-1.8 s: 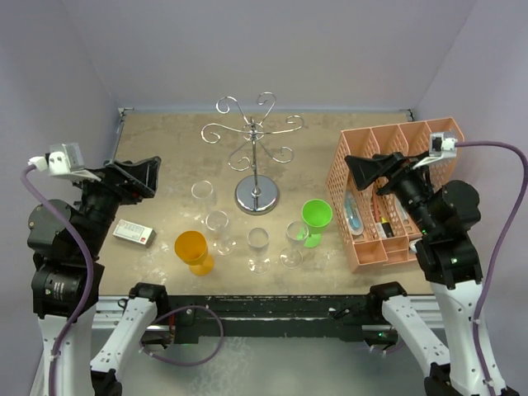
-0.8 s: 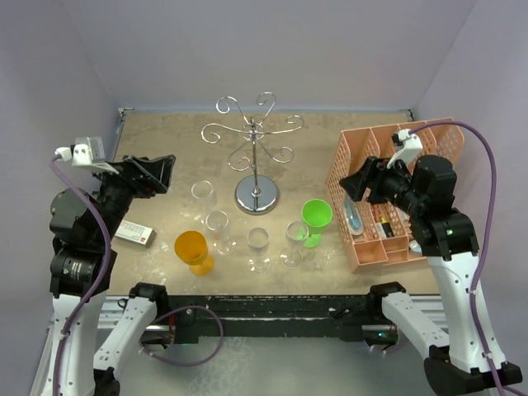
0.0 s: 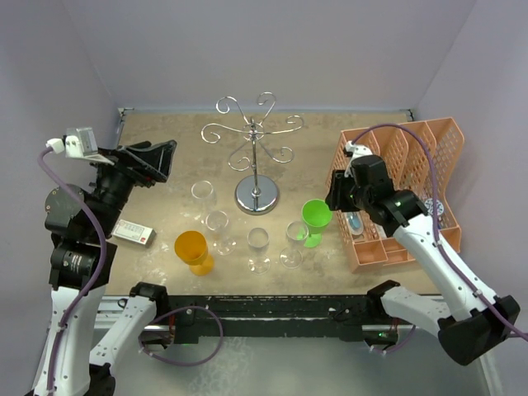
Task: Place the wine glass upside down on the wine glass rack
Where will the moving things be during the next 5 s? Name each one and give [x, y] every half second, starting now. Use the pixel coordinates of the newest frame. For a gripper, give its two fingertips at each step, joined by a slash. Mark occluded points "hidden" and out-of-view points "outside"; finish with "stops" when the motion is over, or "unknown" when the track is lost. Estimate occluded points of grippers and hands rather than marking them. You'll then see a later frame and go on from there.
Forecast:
green plastic wine glass: [315, 221] [311, 218] [308, 203] [323, 176] [340, 151] [329, 120] [312, 106] [301, 107] [296, 97] [292, 89] [287, 92]
robot's left gripper: [150, 141]/[173, 140] [153, 133]/[175, 133] [149, 129]/[171, 130] [153, 121]/[173, 121] [188, 119]/[202, 112] [204, 94]/[205, 83] [240, 98]/[245, 90] [244, 96]/[250, 91] [231, 106]/[236, 97] [247, 82]/[240, 71] [251, 67]/[244, 61]
robot's right gripper: [327, 200]/[339, 199] [324, 208]/[329, 208] [324, 201]/[325, 201] [344, 170]/[344, 170] [368, 154]/[369, 154] [363, 117]/[363, 117] [339, 112]/[339, 112] [332, 113]/[332, 113] [326, 102]/[326, 102] [319, 88]/[319, 88] [309, 94]/[309, 94]

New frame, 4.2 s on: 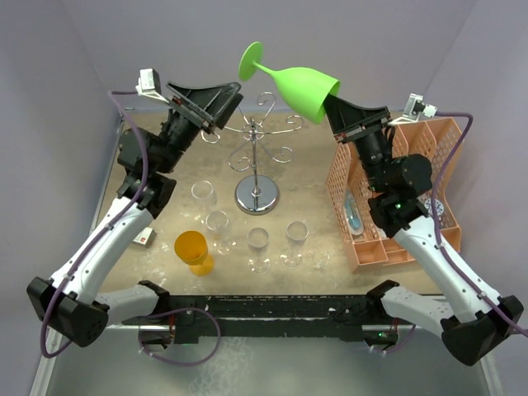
green plastic wine glass: [295, 87] [289, 90] [284, 93] [284, 98] [279, 103] [283, 131] [290, 148] [297, 159] [306, 160] [321, 148] [323, 132]
robot's left gripper: [239, 93]/[237, 84] [250, 71]/[240, 61] [256, 63]/[252, 60] [261, 66]/[260, 65] [256, 60]/[256, 60] [282, 100]/[283, 101] [293, 129]/[294, 130] [305, 146]/[306, 148] [311, 150]/[311, 153] [300, 145]/[303, 155] [250, 144]/[260, 149]
robot's right gripper: [324, 93]/[325, 93] [312, 90]/[312, 90] [308, 101]/[308, 101] [310, 114]/[310, 113] [322, 139]/[333, 132] [330, 131]/[342, 123] [315, 131]/[324, 130] [306, 130]/[312, 133] [306, 141]/[307, 142] [321, 135]/[322, 135] [318, 111]/[319, 111]

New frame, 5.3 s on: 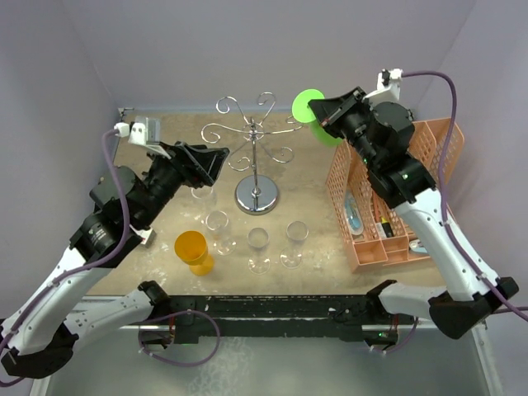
green plastic wine glass: [320, 121] [305, 120] [292, 121] [292, 125] [291, 130] [296, 132] [303, 130] [305, 128] [299, 127] [299, 134] [295, 141]
robot's left gripper: [208, 145]/[228, 148] [210, 150]/[231, 151] [208, 149]/[229, 150] [206, 149]/[227, 150] [202, 147]/[223, 148] [201, 149]/[222, 149] [199, 148]/[220, 148] [197, 148]/[218, 148] [196, 148]/[217, 147] [204, 149]/[225, 150] [199, 149]/[220, 148]
robot's right gripper: [313, 101]/[314, 101] [293, 97]/[293, 97] [279, 105]/[280, 105] [277, 113]/[277, 113] [280, 116]/[280, 116] [289, 114]/[289, 114] [297, 110]/[298, 110] [296, 108]/[296, 108] [288, 105]/[290, 106] [286, 106]/[290, 108] [282, 101]/[293, 104]

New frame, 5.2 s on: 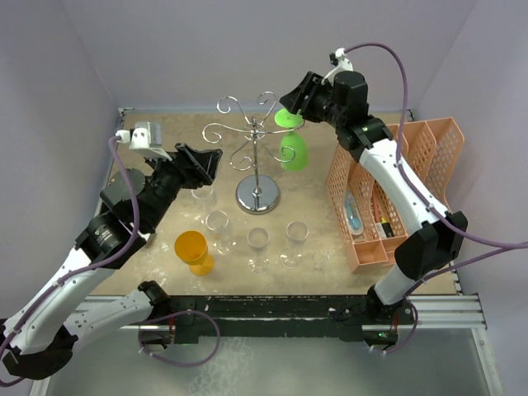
clear champagne flute: [295, 242] [295, 242] [295, 242] [295, 242] [295, 242] [296, 240] [299, 228] [307, 197] [317, 181] [351, 177] [359, 157]
robot's left gripper: [198, 150]/[219, 150] [192, 158]/[215, 157] [186, 169]/[210, 169] [194, 170]/[219, 172] [200, 164]/[224, 169] [205, 159]/[227, 163] [212, 165]/[231, 170] [250, 191]/[258, 186] [288, 191]/[296, 184] [299, 176]/[306, 167] [318, 164]/[325, 155]
robot's right gripper: [282, 99]/[296, 104] [297, 90]/[312, 96] [320, 151]/[335, 153] [299, 205]/[312, 204] [300, 221]/[309, 219] [306, 226]/[310, 225] [315, 216]/[316, 216] [330, 192]/[331, 192] [341, 182]/[342, 182] [378, 181]/[379, 181] [397, 165]/[398, 166]

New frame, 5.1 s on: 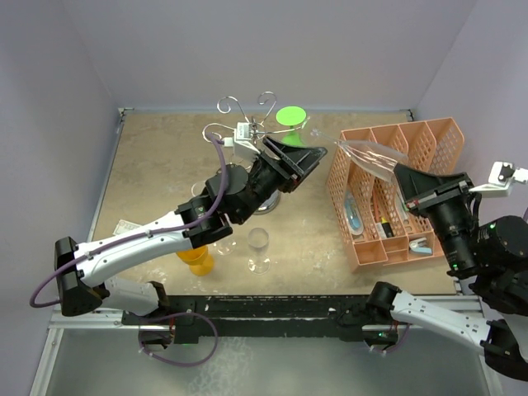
clear champagne flute: [361, 153] [339, 149] [332, 145] [329, 142] [319, 142] [303, 161] [287, 197] [291, 216] [295, 215] [298, 211] [300, 206]
robot's left gripper: [316, 158]/[323, 148] [303, 130]/[305, 119] [295, 113]/[295, 111] [291, 105]/[292, 104] [284, 100]/[284, 99] [285, 119]/[286, 119] [290, 165]/[291, 166] [302, 184]/[303, 186] [306, 186]/[307, 188] [304, 186]/[307, 190] [273, 173]/[284, 182]
robot's right gripper: [394, 162]/[395, 162] [375, 158]/[375, 159] [366, 158]/[366, 158] [359, 163]/[361, 165] [371, 173]/[374, 174] [371, 173]/[379, 171] [302, 195]/[313, 184] [287, 197]/[296, 186] [282, 196]/[287, 189] [284, 195]/[285, 194] [302, 183]/[303, 182]

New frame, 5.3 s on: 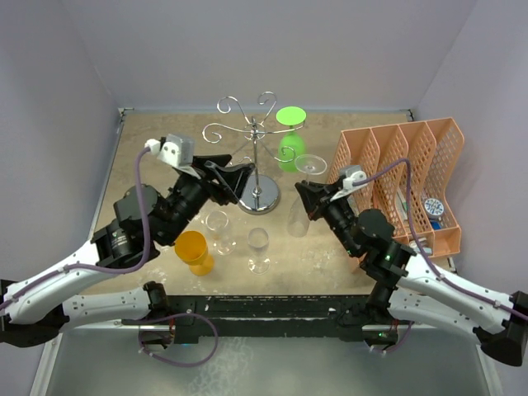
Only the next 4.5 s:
clear champagne flute: [302, 203] [300, 191] [292, 189] [292, 186] [289, 183] [281, 182] [276, 182] [281, 185] [283, 185] [286, 185]
robot's left gripper: [232, 155]/[252, 163] [209, 155]/[230, 160] [196, 155]/[218, 156] stops
robot's right gripper: [299, 182]/[300, 181] [295, 169]/[297, 168] [289, 168]/[290, 167] [293, 165]/[294, 164] [285, 158]/[286, 158] [276, 158]/[278, 157] [271, 161]/[273, 160] [277, 166]/[278, 165] [280, 166]/[281, 165] [277, 167]/[283, 164]

